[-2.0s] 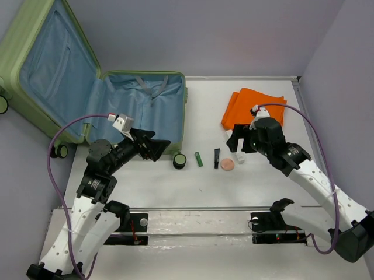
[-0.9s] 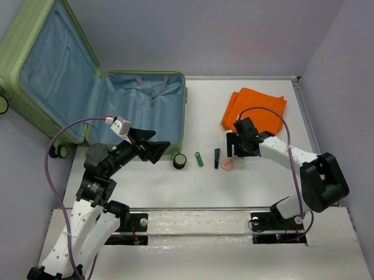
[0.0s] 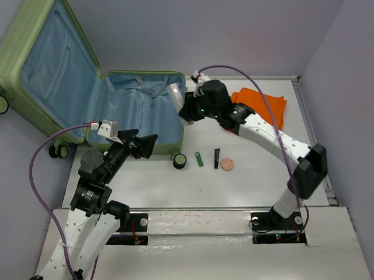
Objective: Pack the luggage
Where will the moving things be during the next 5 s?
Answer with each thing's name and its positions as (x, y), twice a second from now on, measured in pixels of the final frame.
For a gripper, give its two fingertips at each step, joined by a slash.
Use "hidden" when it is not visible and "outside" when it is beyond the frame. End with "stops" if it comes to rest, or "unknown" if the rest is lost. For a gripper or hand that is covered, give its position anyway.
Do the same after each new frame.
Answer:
white rectangular box: (180, 104) (142, 132) stops
small green tube: (199, 159) (199, 159) (199, 159) hidden (149, 123) (142, 118) stops
slim black tube: (217, 158) (217, 158) (217, 158) (217, 158) (217, 158) (216, 157) (215, 154) (182, 125) (136, 124) (115, 123) (115, 123)
round pink puff: (227, 164) (227, 164) (227, 164) (227, 164) (227, 164) (228, 164) (230, 164) (230, 164) (230, 164) (228, 163) (219, 152)
robot's right gripper: (180, 113)/(186, 112) (190, 140)/(197, 138) (197, 158)/(202, 157) (192, 141)/(194, 141) (189, 134)/(198, 133) (214, 149)/(222, 149) (216, 152)/(217, 152) (170, 99)/(176, 98) (215, 143)/(226, 144) (227, 158)/(237, 159) (225, 156)/(225, 156)

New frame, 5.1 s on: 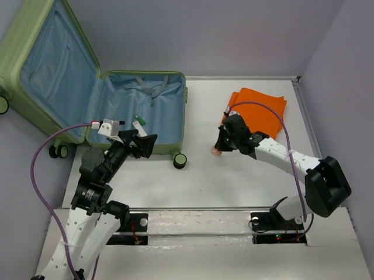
round pink puff: (217, 150) hidden hidden (112, 142) stops
folded orange cloth: (255, 115) (255, 115) (253, 118) (247, 124) (245, 129) (245, 131) (245, 131) (246, 130) (247, 128) (243, 126) (236, 122)
robot's left gripper: (138, 129)/(156, 134) (137, 129)/(155, 134) (138, 130)/(156, 134) (146, 130)/(163, 136) (183, 128)/(199, 135) (211, 132)/(229, 134) (213, 129)/(229, 127) (217, 127)/(228, 124) (221, 122)/(224, 122) (219, 118)/(222, 118) (215, 116)/(218, 115)
robot's right gripper: (217, 147)/(217, 147) (171, 114)/(184, 113) (223, 118)/(235, 118) (227, 133)/(229, 133) (230, 135)/(247, 138) (263, 129)/(277, 139) (261, 135)/(274, 145) (263, 135)/(275, 147) (278, 141)/(288, 156) (261, 131)/(268, 143) (254, 132)/(255, 134)

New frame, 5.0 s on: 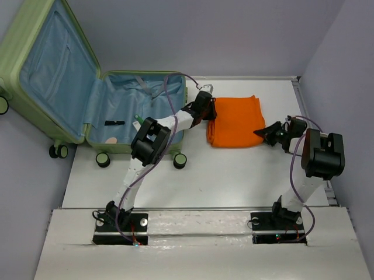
green hard-shell suitcase: (92, 90) (92, 90) (92, 90) (92, 90) (92, 90) (92, 90) (92, 90) (114, 92) (136, 100) (157, 110) (190, 117)
round pink puff: (112, 142) (112, 142) (110, 140) (106, 139) (102, 140) (102, 140) (102, 140) hidden hidden hidden hidden
folded orange cloth: (236, 122) (236, 117) (190, 109) (142, 116) (142, 117) (142, 117) (142, 117) (144, 116) (144, 116) hidden hidden
robot's left gripper: (215, 115)/(217, 115) (222, 106)/(225, 106) (162, 61)/(165, 60) (105, 91)/(121, 80) (42, 122)/(61, 102) (41, 119)/(58, 105) (42, 117)/(42, 116) (80, 106)/(81, 106) (154, 125)/(177, 133) (128, 98)/(153, 95) (109, 114)/(121, 106)
robot's right gripper: (254, 132)/(254, 133) (252, 118)/(252, 119) (210, 88)/(210, 89) (161, 111)/(172, 113) (170, 109)/(182, 108) (175, 123)/(185, 119) (176, 127)/(189, 126) (183, 121)/(184, 121) (186, 120)/(187, 120) (218, 126)/(220, 126) (252, 121)/(256, 122)

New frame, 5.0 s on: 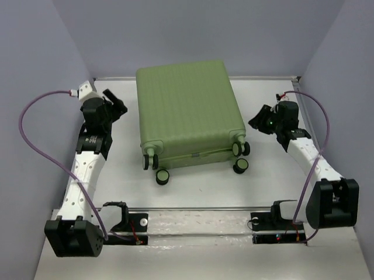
green hard-shell suitcase: (190, 117) (186, 115) (177, 111) (173, 111) (173, 111) (173, 111) (173, 110) (168, 109) (174, 113) (183, 113) (183, 113)
robot's left gripper: (108, 109)/(121, 101) (137, 142)/(138, 141) (157, 160)/(158, 159) (117, 117)/(130, 109) (104, 68)/(120, 59) (105, 69)/(117, 60) (123, 96)/(132, 88) (110, 125)/(121, 114) (131, 153)/(144, 145) (147, 155)/(158, 149) (159, 150)/(160, 150)
robot's right gripper: (249, 122)/(255, 124) (239, 125)/(239, 125) (211, 86)/(221, 90) (224, 65)/(231, 66) (216, 146)/(216, 146) (216, 153)/(216, 153) (211, 135)/(211, 135) (213, 114)/(213, 114) (203, 73)/(215, 77) (229, 81)/(229, 81) (210, 163)/(213, 160)

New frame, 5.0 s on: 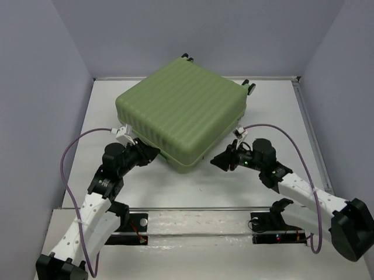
green hard-shell suitcase: (183, 113) (183, 113) (183, 113) (186, 112) (190, 111) stops
robot's left gripper: (157, 150)/(159, 149) (174, 163)/(175, 163) (175, 161)/(176, 161) (180, 159)/(180, 159) (189, 156)/(189, 156) (188, 156)/(189, 156) (169, 152)/(187, 153) (118, 82)/(137, 74) (119, 94)/(133, 85) (130, 112)/(143, 103) (130, 135)/(143, 124)
robot's right gripper: (210, 161)/(212, 158) (203, 161)/(208, 157) (199, 158)/(201, 155) (196, 166)/(196, 166) (194, 171)/(194, 171) (190, 172)/(190, 172) (187, 172)/(187, 172) (203, 174)/(205, 173) (237, 145)/(237, 145) (234, 126)/(234, 126) (230, 99)/(237, 101)

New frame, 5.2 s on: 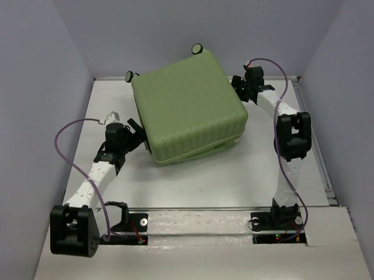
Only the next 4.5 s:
green hard-shell suitcase: (189, 108) (190, 112) (191, 116) (191, 116) (191, 116) (192, 116) (192, 116) (191, 115) stops
robot's left gripper: (135, 141)/(148, 132) (129, 140)/(145, 131) (127, 101)/(142, 91) (127, 87)/(138, 75) (130, 78)/(139, 66) (128, 86)/(139, 74) (134, 90)/(144, 78) (136, 86)/(140, 76) (130, 65)/(134, 55) (130, 67)/(134, 57)
robot's right gripper: (224, 96)/(233, 98) (236, 92)/(249, 94) (244, 110)/(244, 110) (239, 126)/(245, 125) (235, 134)/(241, 132) (234, 135)/(240, 133) (233, 135)/(239, 133) (231, 137)/(237, 134) (229, 140)/(238, 138) (230, 140)/(240, 138)

